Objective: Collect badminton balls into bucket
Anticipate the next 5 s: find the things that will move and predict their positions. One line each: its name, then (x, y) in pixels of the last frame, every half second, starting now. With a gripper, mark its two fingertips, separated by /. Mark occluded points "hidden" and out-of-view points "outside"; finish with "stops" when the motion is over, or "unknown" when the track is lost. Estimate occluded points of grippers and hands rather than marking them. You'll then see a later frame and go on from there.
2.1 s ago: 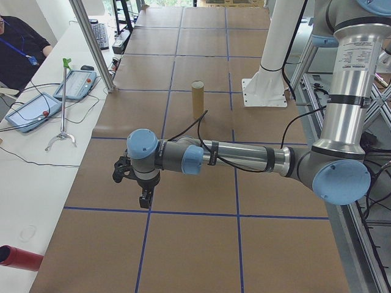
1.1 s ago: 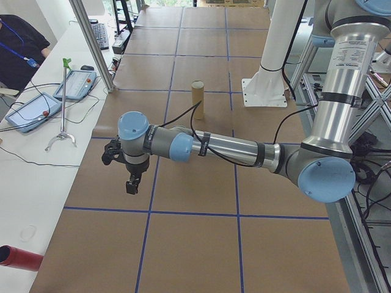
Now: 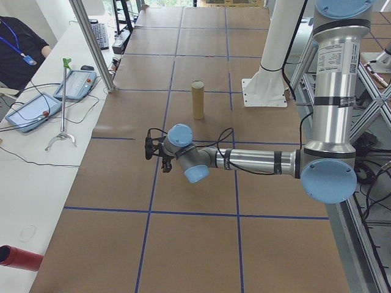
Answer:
white shuttlecock: hidden hidden (180, 151) (180, 151) (180, 151) (180, 151) (180, 150) (176, 143) (172, 135) (167, 100) (176, 89)
black robot gripper: (166, 172)/(169, 167) (176, 168)/(174, 161) (186, 163)/(180, 154) (188, 160)/(180, 151) (188, 159)/(181, 152) (189, 160)/(182, 152) (189, 160)/(183, 153) (183, 148)/(178, 143) (177, 137)/(173, 133) (170, 96)/(170, 93) (178, 85)/(178, 82)

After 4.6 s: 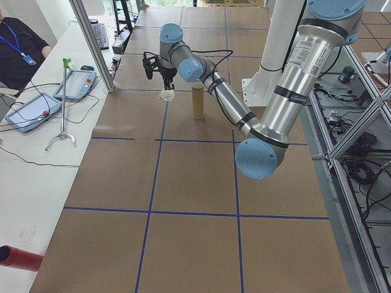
white shuttlecock: (167, 95) (178, 89) (189, 83) (198, 78) (197, 85) (197, 85) hidden hidden hidden hidden (197, 85)
black robot gripper: (169, 90)/(169, 87) (179, 84)/(179, 81) (190, 78)/(190, 75) (199, 73)/(199, 70) (200, 74)/(199, 70) (192, 72)/(191, 68) (173, 89)/(173, 85) (146, 119)/(148, 116) (149, 156)/(151, 152) (157, 193)/(159, 188) (165, 231)/(167, 225)

